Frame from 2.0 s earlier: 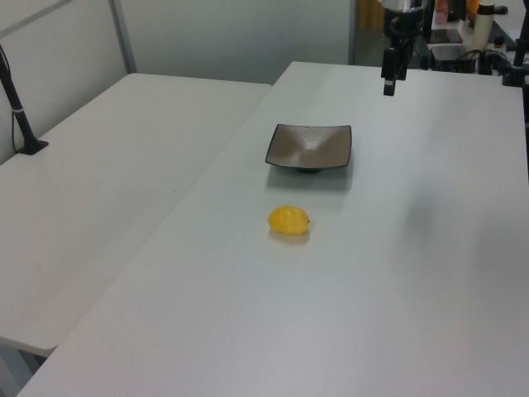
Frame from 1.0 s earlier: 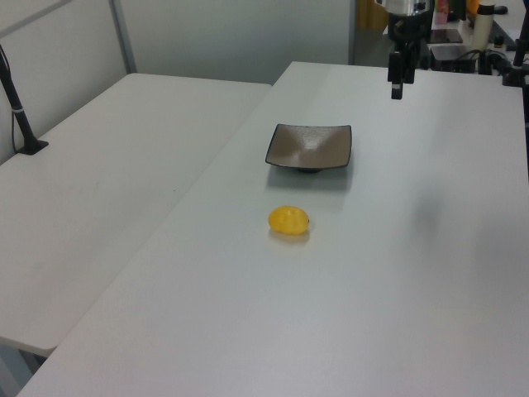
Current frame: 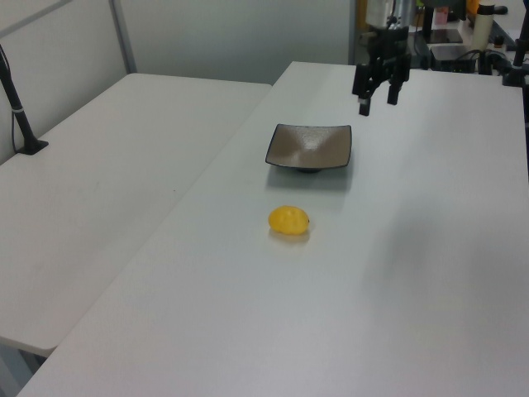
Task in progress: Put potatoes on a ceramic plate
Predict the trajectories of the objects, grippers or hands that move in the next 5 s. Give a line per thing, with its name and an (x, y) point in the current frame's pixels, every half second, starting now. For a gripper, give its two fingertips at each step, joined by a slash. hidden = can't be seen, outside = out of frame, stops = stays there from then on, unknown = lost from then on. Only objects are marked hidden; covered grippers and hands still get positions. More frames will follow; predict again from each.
yellow potato: (288, 220) (288, 220) (288, 220) (288, 220) (288, 220) (288, 220) (288, 220) (289, 220) (288, 217) (286, 205) (288, 173)
gripper: (390, 106)/(364, 116) (351, 146)/(317, 149) (318, 157)/(284, 161) (306, 164)/(280, 175) (300, 187)/(277, 200) (297, 200)/(274, 215) (298, 204)/(276, 220) (301, 211)/(279, 228) (297, 216)/(281, 228) (294, 205)/(277, 217) (297, 172)/(280, 182)

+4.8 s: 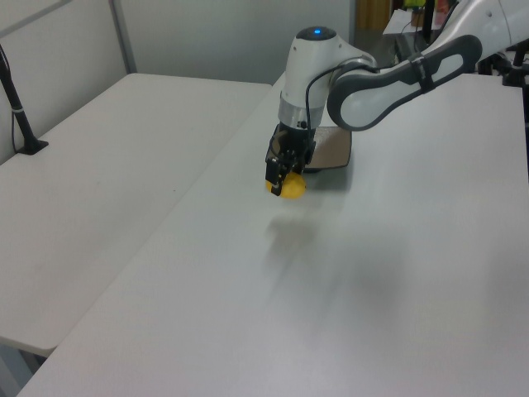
yellow potato: (286, 184) (292, 151) (305, 137) (305, 134) (317, 152) stops
gripper: (294, 184)/(277, 195) (301, 149)/(284, 158) (315, 135)/(298, 145) (320, 134)/(298, 147) (333, 133)/(313, 147) (363, 108)/(348, 124) (386, 88)/(373, 104) (398, 80)/(384, 96) (397, 81)/(383, 94) (394, 85)/(381, 98) (394, 84)/(381, 98)

